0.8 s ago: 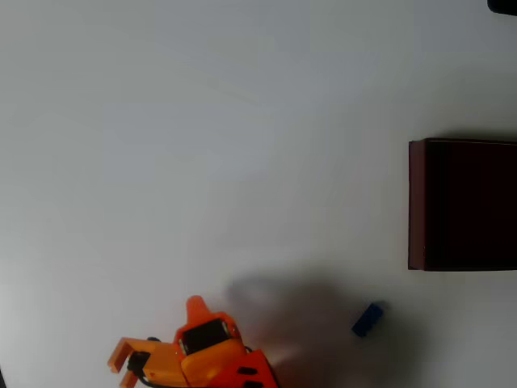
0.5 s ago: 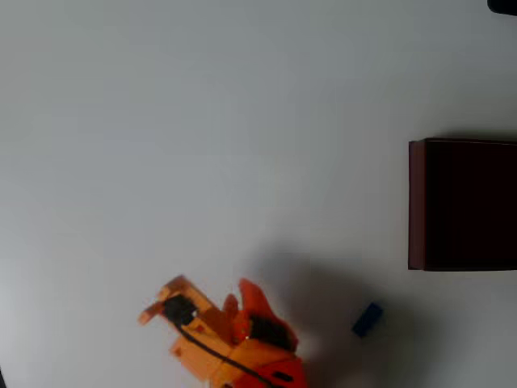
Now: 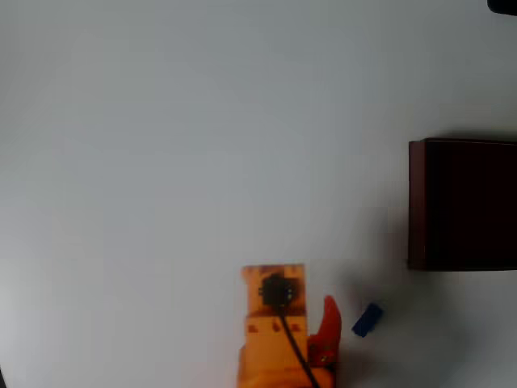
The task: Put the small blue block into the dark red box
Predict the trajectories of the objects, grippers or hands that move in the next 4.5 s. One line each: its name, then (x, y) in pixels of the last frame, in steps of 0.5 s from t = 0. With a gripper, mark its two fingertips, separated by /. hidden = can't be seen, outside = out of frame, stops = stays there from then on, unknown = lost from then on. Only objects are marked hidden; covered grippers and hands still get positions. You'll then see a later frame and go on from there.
small blue block: (368, 320) hidden hidden (363, 318) (367, 318) hidden hidden (490, 176) stops
orange robot gripper: (329, 296)/(288, 309) (352, 311)/(315, 311) (375, 326)/(343, 314) (377, 328)/(355, 314) (376, 324)/(359, 313) (433, 281)/(415, 276) (490, 199)/(458, 199) (459, 216)/(431, 225) (339, 259)/(329, 268) (229, 292)/(230, 298)

